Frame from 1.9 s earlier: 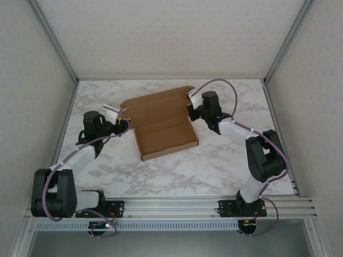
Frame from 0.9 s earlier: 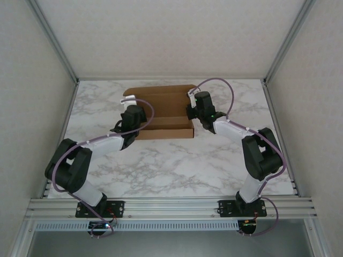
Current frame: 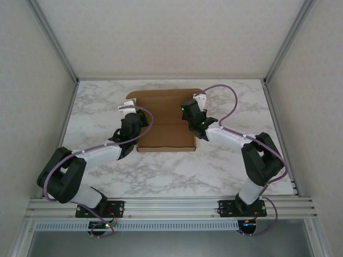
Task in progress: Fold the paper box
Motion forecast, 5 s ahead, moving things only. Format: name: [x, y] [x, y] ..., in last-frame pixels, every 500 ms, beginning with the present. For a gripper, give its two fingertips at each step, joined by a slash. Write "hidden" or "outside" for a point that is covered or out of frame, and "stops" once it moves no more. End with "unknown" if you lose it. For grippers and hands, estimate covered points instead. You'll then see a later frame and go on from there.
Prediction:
brown cardboard box: [166, 120] [167, 127] [169, 133] [168, 132] [168, 131] [169, 133] [171, 133] [172, 137] [173, 141] stops
robot's left gripper: [138, 109]/[138, 109] [137, 118]/[137, 118] [138, 125]/[138, 125] [138, 125]/[138, 125] [139, 123]/[139, 123] [139, 126]/[139, 126] [141, 128]/[141, 128] [142, 129]/[143, 129] [144, 131]/[149, 132] [139, 139]/[149, 141] [123, 140]/[132, 139]
robot's right gripper: [193, 108]/[193, 108] [194, 114]/[194, 114] [195, 119]/[195, 119] [195, 120]/[195, 120] [195, 119]/[195, 119] [191, 124]/[197, 123] [202, 125]/[211, 123] [199, 107]/[206, 107] [180, 110]/[188, 109] [182, 122]/[189, 122] [183, 125]/[190, 125]

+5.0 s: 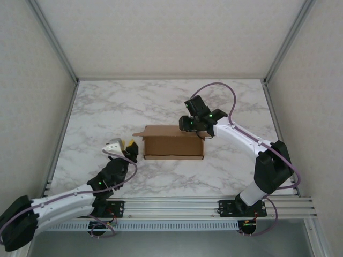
brown cardboard box: [174, 143] [175, 143] [176, 143] [177, 144] [178, 144] [176, 143] [174, 142] [171, 141] [170, 140] [168, 139] [166, 138]
robot's left gripper: [124, 140]/[132, 139] [113, 126]/[125, 120] [135, 133]/[148, 130] [138, 138]/[150, 135] [142, 143]/[153, 139] [142, 142]/[151, 139] [146, 139]/[151, 137] [142, 137]/[144, 136] [141, 136]/[143, 135] [139, 136]/[141, 135] [137, 135]/[139, 135]
robot's right gripper: [183, 125]/[190, 125] [186, 138]/[192, 137] [189, 135]/[201, 134] [199, 140]/[211, 141] [201, 145]/[207, 146] [200, 145]/[209, 147] [202, 136]/[212, 142] [198, 137]/[208, 146] [194, 133]/[202, 143] [194, 130]/[203, 139] [187, 131]/[195, 140]

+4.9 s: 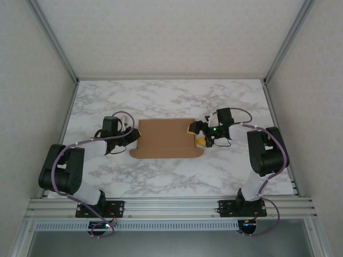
brown cardboard box: [167, 139] [165, 137] [165, 137] [166, 138] [170, 138] [171, 136] [171, 134] [170, 133] [169, 135] [169, 138] [168, 138]
robot's left gripper: [137, 136]/[139, 135] [136, 135]/[137, 134] [136, 135]/[137, 134] [124, 139]/[131, 135] [144, 141]/[153, 134] [154, 155]/[162, 144] [159, 148]/[164, 141] [159, 143]/[162, 139] [154, 132]/[165, 129] [157, 132]/[168, 141] [158, 141]/[165, 153]
robot's right gripper: [187, 132]/[196, 141] [186, 131]/[195, 140] [183, 130]/[190, 138] [185, 134]/[189, 139] [190, 135]/[194, 141] [188, 136]/[192, 141] [187, 136]/[192, 141] [186, 137]/[190, 143] stops

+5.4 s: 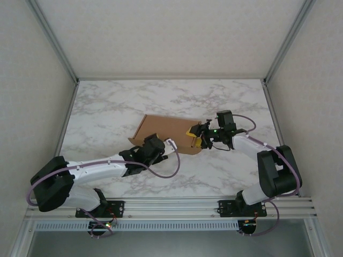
brown cardboard box: [167, 134] [165, 134] [165, 133] [165, 132] [167, 135] [169, 146] [171, 149] [173, 147] stops
robot's left gripper: [157, 137]/[164, 149] [158, 135]/[163, 147] [155, 132]/[159, 141] [155, 130]/[158, 139] [159, 128]/[163, 139] [162, 141]/[165, 153] [168, 145]/[169, 157] [168, 141]/[171, 153] [168, 129]/[172, 145] [166, 123]/[172, 140] [149, 109]/[163, 122]
robot's right gripper: [187, 135]/[191, 142] [187, 133]/[190, 140] [186, 132]/[189, 140] [188, 128]/[193, 142] [208, 124]/[219, 135] [205, 117]/[210, 121] [172, 141]/[172, 141] [170, 144]/[170, 144] [170, 146]/[172, 146] [170, 139]/[175, 140] [182, 117]/[191, 116]

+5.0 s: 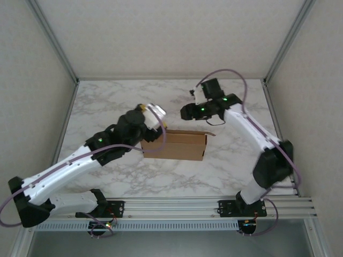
robot's left gripper: [148, 108]/[162, 121] [108, 106]/[126, 104] [111, 113]/[127, 108] [116, 115]/[131, 109] [124, 126]/[134, 119] [127, 126]/[136, 119] [125, 124]/[135, 118] [123, 117]/[137, 120] [122, 100]/[135, 100] [122, 106]/[136, 113] [123, 102]/[136, 102]
robot's right gripper: [182, 116]/[192, 116] [207, 129]/[215, 123] [210, 135]/[216, 127] [209, 136]/[211, 133] [209, 135]/[209, 135] [208, 131]/[208, 131] stops

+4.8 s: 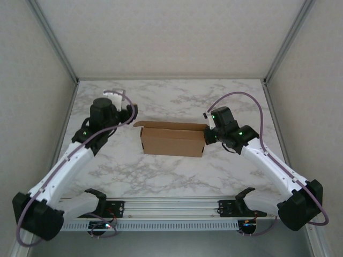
robot's left gripper: [120, 103]/[134, 105] [128, 112]/[139, 115] [132, 117]/[140, 129] [131, 118]/[137, 129] [134, 123]/[136, 126] [137, 127]/[137, 128] [143, 128]/[144, 129] [143, 126]/[143, 126] [141, 126]/[141, 126] [139, 127]/[139, 127] [137, 129]/[138, 129]

